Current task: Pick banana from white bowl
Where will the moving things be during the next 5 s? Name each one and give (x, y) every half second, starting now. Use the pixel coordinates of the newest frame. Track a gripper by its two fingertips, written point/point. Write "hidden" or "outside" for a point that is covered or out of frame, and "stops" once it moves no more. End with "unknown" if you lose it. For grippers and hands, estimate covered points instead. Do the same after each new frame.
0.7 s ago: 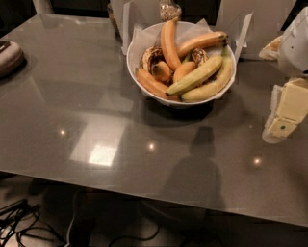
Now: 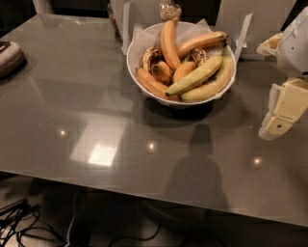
robot gripper with cream fingers: (257, 50)/(263, 137) (244, 30)/(246, 119) (222, 2)/(226, 96) (220, 1)/(229, 95) (210, 7)/(229, 89) (200, 23)/(224, 77) (197, 37)/(216, 74) (192, 46)/(211, 77) (190, 52)/(208, 80) (187, 55)/(207, 82) (186, 56)/(205, 83)

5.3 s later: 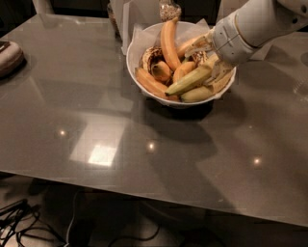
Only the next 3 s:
yellow-green banana: (194, 76) (190, 74) (190, 72) (196, 70) (206, 64) (220, 57) (232, 50)
robot gripper with cream fingers: (185, 55)/(204, 84) (187, 59)/(199, 84) (190, 61)/(199, 82) (195, 59)/(204, 81) (205, 54)/(216, 73) (218, 46)/(231, 67) (232, 40)/(244, 61)

